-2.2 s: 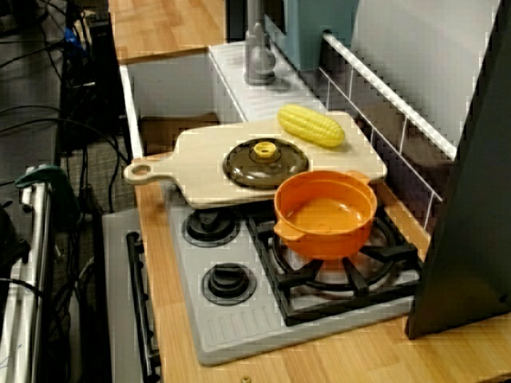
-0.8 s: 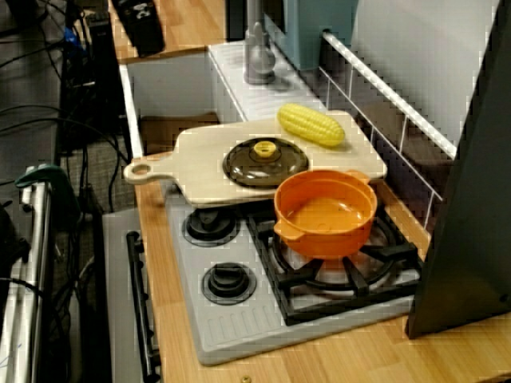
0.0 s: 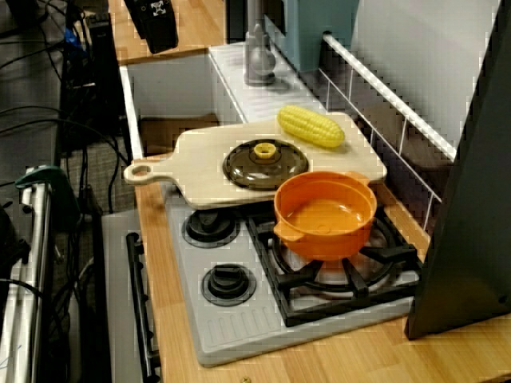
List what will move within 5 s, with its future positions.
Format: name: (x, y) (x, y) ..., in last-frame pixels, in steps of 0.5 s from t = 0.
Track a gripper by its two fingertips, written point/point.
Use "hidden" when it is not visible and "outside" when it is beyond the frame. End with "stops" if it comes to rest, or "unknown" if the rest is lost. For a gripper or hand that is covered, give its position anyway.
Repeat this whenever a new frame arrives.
black robot gripper: (164, 49)/(148, 35) (212, 87)/(196, 66) (240, 101)/(224, 78) (248, 100)/(232, 79) (250, 102)/(234, 81) (262, 120)/(246, 97) (275, 143)/(259, 117) (277, 150)/(261, 123) (276, 153)/(260, 126) (274, 159)/(259, 132) (273, 164)/(258, 138)

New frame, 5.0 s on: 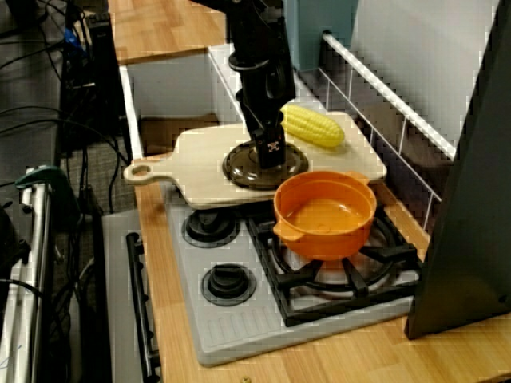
glass lid with yellow knob: (265, 163) (265, 163) (265, 163) (265, 163) (261, 160) (258, 149) (271, 137) (286, 131) (296, 150) (305, 168) (315, 187)
black robot gripper: (273, 164)/(258, 138) (272, 166)/(259, 141) (271, 168)/(260, 146) (271, 167)/(261, 148) (260, 159)/(253, 143) (253, 145)/(248, 130) (265, 132)/(260, 118) (279, 127)/(273, 113) (289, 147)/(283, 131) (299, 166)/(293, 149) (309, 186)/(303, 167)

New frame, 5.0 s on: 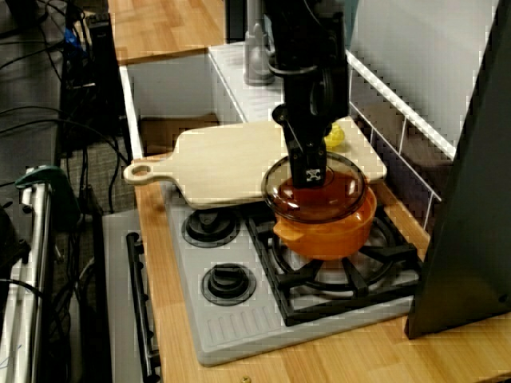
glass lid with yellow knob: (315, 187) (327, 194) stops
black robot gripper: (309, 186)/(303, 167) (325, 193)/(318, 174) (333, 194)/(326, 174) (329, 191)/(321, 169) (322, 189)/(312, 162) (315, 186)/(303, 155) (317, 185)/(303, 151) (330, 184)/(315, 150) (336, 189)/(320, 156) (339, 193)/(322, 160) (339, 199)/(322, 165)

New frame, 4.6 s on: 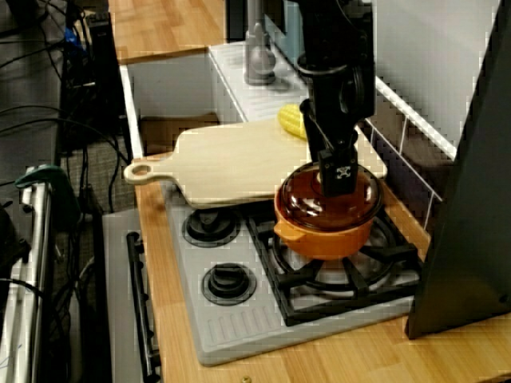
glass lid with yellow knob: (331, 195) (331, 195) (331, 195) (325, 194) (316, 160) (282, 145) (250, 119) (233, 123) (232, 144) (232, 154) (232, 154)
black robot gripper: (339, 194)/(323, 160) (338, 198)/(322, 166) (338, 195)/(326, 171) (332, 193)/(324, 173) (320, 156)/(312, 139) (285, 141)/(278, 125) (252, 115)/(246, 101) (236, 120)/(229, 107) (237, 125)/(221, 105) (246, 116)/(229, 93) (271, 105)/(260, 82)

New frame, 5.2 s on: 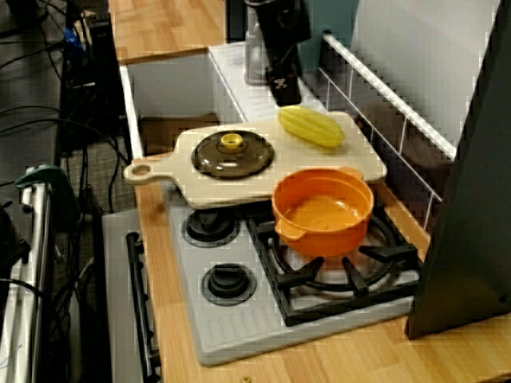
yellow corn cob: (311, 126) (311, 126) (311, 126) (311, 126) (311, 126) (311, 126) (311, 127) (311, 127) (309, 123) (304, 114) (304, 115)
black robot gripper: (288, 104)/(282, 81) (301, 102)/(308, 80) (307, 110)/(325, 89) (305, 118)/(323, 95) (304, 123)/(320, 100) (303, 126)/(318, 102) (299, 134)/(314, 110) (298, 138)/(311, 114) (297, 131)/(307, 112) (291, 121)/(303, 102) (290, 125)/(305, 103)

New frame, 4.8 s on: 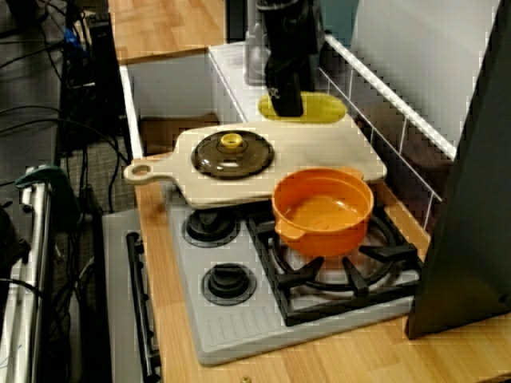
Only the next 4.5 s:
yellow corn cob: (302, 108) (308, 127) (311, 141) (310, 145) (310, 150) (310, 163) (315, 190) (318, 203) stops
black robot gripper: (288, 116)/(302, 96) (293, 138)/(309, 115) (296, 153)/(313, 128) (295, 158)/(312, 132) (295, 163)/(311, 136) (294, 177)/(311, 150) (289, 182)/(310, 148) (284, 168)/(304, 132) (266, 152)/(277, 119) (249, 142)/(253, 110)

